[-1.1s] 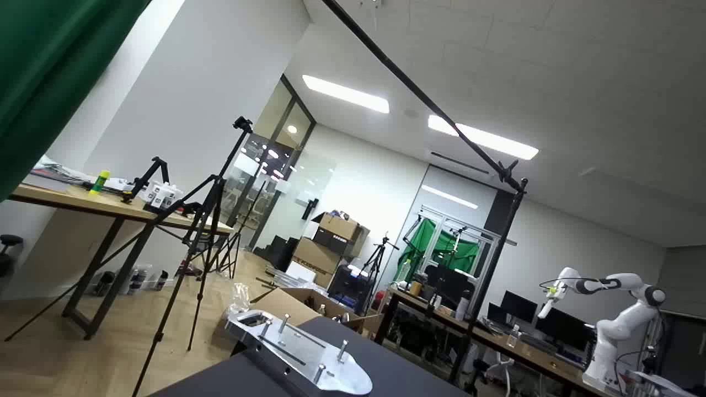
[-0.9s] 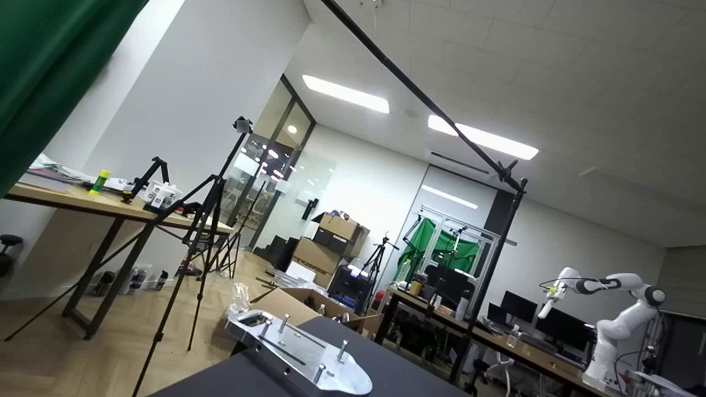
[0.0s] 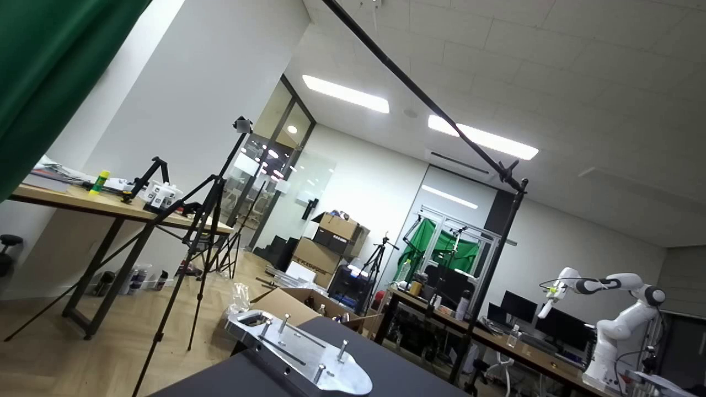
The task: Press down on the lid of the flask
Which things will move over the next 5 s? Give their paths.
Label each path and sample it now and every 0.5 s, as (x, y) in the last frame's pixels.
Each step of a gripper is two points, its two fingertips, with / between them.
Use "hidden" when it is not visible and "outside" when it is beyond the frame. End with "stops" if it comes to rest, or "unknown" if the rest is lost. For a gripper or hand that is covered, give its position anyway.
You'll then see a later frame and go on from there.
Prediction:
black robot gripper: outside outside outside outside outside outside outside (674, 371)/(679, 373) (670, 383)/(676, 385) (672, 385)/(677, 387) (679, 380)/(685, 382)

